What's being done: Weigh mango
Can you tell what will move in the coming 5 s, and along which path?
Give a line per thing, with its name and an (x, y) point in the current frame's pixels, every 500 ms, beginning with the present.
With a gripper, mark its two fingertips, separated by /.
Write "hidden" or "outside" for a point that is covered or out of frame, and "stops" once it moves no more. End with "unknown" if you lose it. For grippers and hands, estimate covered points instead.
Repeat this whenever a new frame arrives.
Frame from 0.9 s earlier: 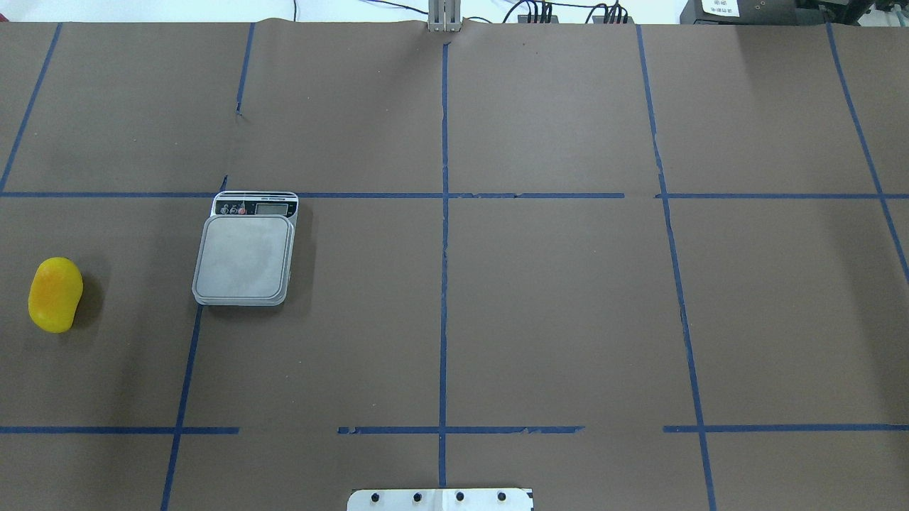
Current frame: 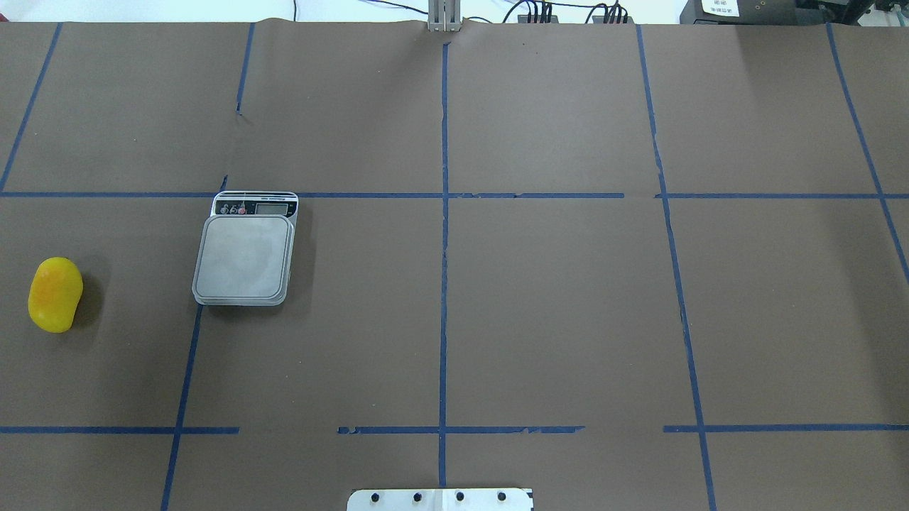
yellow mango: (55, 294) (55, 294) (55, 294) (55, 294) (54, 294) (44, 287) (28, 216) (125, 192) (200, 213) (229, 236) (236, 241)
black robot gripper: outside outside (1, 246)/(50, 248) (13, 269)/(70, 267) (28, 293)/(80, 293) (19, 285)/(70, 286) (3, 210)/(56, 213) (97, 185)/(152, 187) (176, 209)/(224, 210) (205, 233)/(253, 233) (187, 211)/(245, 208)

